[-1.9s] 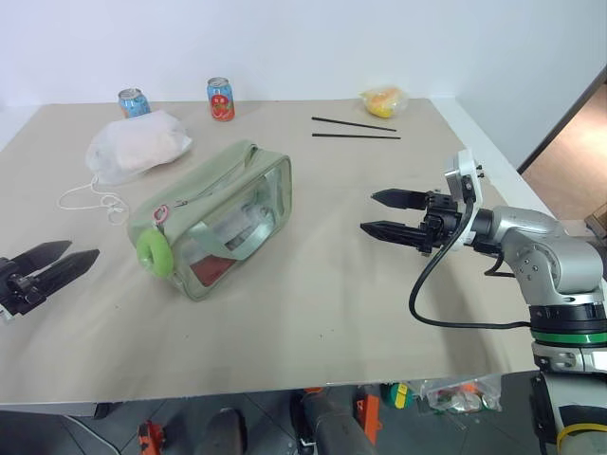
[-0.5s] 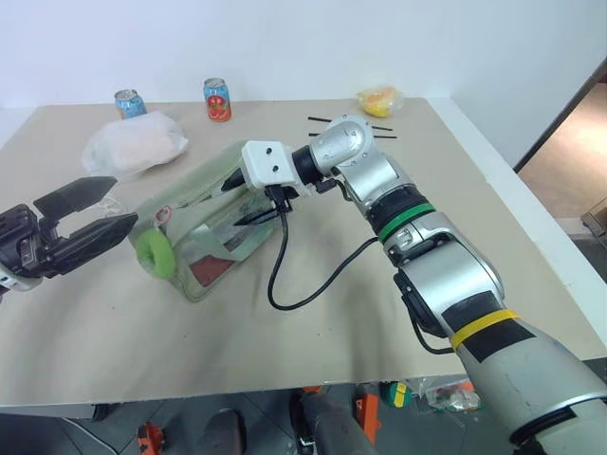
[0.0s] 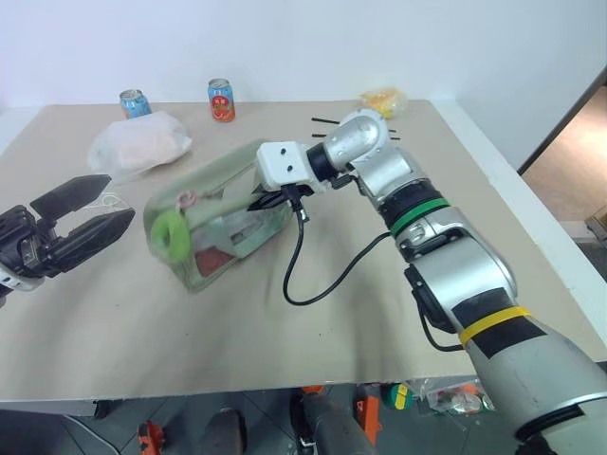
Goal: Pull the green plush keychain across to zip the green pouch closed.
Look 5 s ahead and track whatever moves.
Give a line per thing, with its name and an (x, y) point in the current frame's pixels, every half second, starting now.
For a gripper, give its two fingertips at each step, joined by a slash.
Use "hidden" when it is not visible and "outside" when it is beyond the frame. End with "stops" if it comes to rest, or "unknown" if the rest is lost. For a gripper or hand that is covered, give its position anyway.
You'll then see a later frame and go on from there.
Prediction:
green pouch: (220, 213) (273, 202) (290, 208) (285, 209) (279, 210) (275, 211) (265, 211) (265, 209) (269, 213) stops
green plush ring keychain: (171, 236) (201, 183) (206, 185) (199, 189) (192, 193) (186, 196) (175, 198) (174, 197) (181, 187) (182, 182) (183, 177)
left gripper: (112, 176)/(136, 210) (124, 191)/(147, 220) (134, 186)/(156, 215) (131, 190)/(152, 217) (129, 193)/(149, 219) (126, 202)/(146, 226) (133, 195)/(153, 218) (152, 188)/(170, 219) (154, 189)/(171, 220) (162, 183)/(175, 205) (171, 178)/(180, 190)
right gripper: (251, 193)/(247, 209) (292, 168)/(286, 185) (298, 180)/(294, 194) (296, 157)/(292, 178) (295, 135)/(291, 163) (324, 157)/(325, 192) (357, 189)/(352, 221) (328, 177)/(313, 204) (332, 195)/(318, 207) (330, 198)/(316, 209) (327, 200)/(314, 211)

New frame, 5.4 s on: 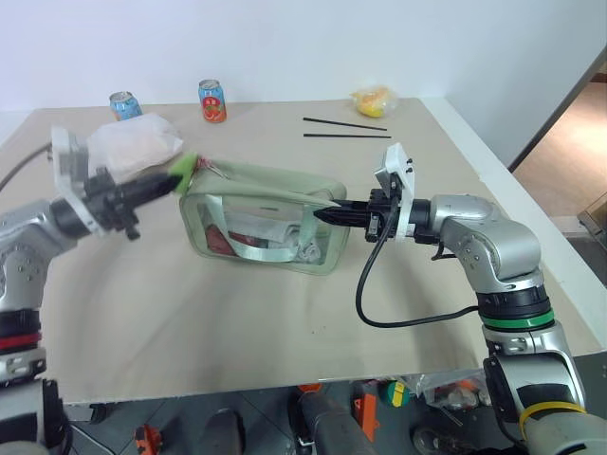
green pouch: (264, 217) (256, 217) (251, 216) (249, 216) (249, 216) (261, 227) (273, 235) (279, 235) stops
green plush ring keychain: (184, 173) (214, 159) (230, 170) (229, 170) (229, 170) (240, 192) (251, 212) (255, 213) (256, 211) (257, 203) (257, 199)
left gripper: (178, 173)/(183, 178) (206, 161)/(215, 176) (191, 181)/(201, 201) (151, 195)/(161, 209) (174, 205)/(184, 215) (193, 223)/(202, 229) (207, 237)/(215, 241) (211, 236)/(219, 240) stops
right gripper: (325, 202)/(313, 213) (316, 206)/(301, 217) (310, 209)/(294, 220) (309, 209)/(293, 221) (310, 211)/(293, 222) (314, 214)/(298, 230) (343, 200)/(331, 227) (312, 162)/(298, 194) (269, 171)/(253, 207) (266, 189)/(255, 209) (266, 190)/(257, 202)

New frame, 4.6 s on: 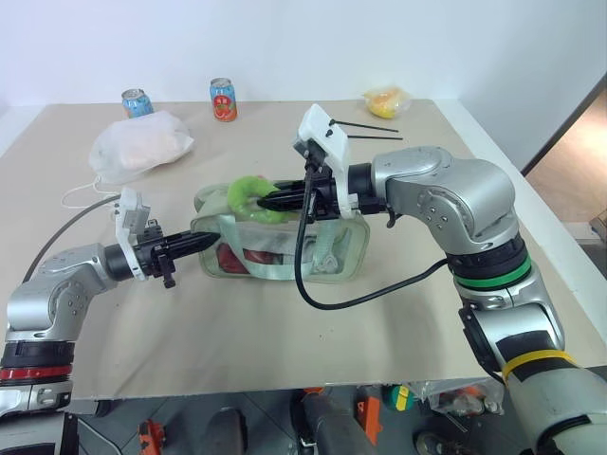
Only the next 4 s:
green pouch: (281, 233) (281, 233) (281, 233) (282, 233) (284, 232) (286, 231) (289, 224) (280, 230) (284, 228)
green plush ring keychain: (257, 200) (257, 199) (257, 205) (263, 198) (274, 187) (284, 176) (397, 182) (368, 243) (380, 238)
left gripper: (213, 232)/(221, 236) (213, 232)/(221, 236) (214, 231)/(222, 235) (216, 231)/(224, 235) (217, 231)/(225, 235) (219, 231)/(226, 235) (221, 233)/(229, 237) (214, 231)/(222, 235) (198, 223)/(216, 234)
right gripper: (266, 190)/(256, 203) (267, 190)/(257, 202) (270, 185)/(253, 208) (269, 177)/(255, 193) (278, 169)/(268, 181) (288, 161)/(280, 168) (401, 169)/(394, 177) (368, 236)/(363, 243) (409, 179)/(388, 191)

